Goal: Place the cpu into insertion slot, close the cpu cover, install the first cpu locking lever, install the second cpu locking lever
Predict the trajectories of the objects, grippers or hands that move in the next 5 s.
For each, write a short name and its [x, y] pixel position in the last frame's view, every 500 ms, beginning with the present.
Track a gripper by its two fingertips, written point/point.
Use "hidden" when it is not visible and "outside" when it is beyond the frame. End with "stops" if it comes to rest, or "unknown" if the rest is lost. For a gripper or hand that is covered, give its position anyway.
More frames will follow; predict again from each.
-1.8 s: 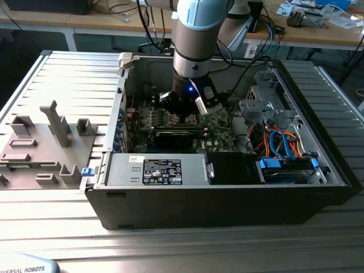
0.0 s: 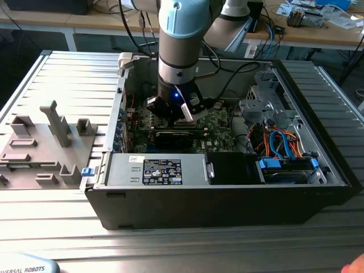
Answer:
gripper: [172, 125]/[172, 125] [172, 124]/[172, 124] [172, 117]/[172, 117] [174, 113]/[174, 113] [180, 114]/[180, 114] [181, 117]/[180, 117] [177, 120]/[177, 120] [173, 122]/[173, 122] [172, 124]/[172, 124] [170, 126]/[170, 126] [169, 126]/[169, 126]

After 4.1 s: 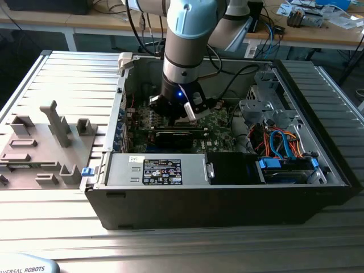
gripper: [172, 124]/[172, 124] [170, 126]/[170, 126] [169, 126]/[169, 126] [169, 126]/[169, 126] [169, 126]/[168, 126] [168, 125]/[168, 125] [169, 123]/[169, 123] [174, 125]/[174, 125] [179, 121]/[179, 121] [179, 118]/[179, 118] [179, 115]/[179, 115]

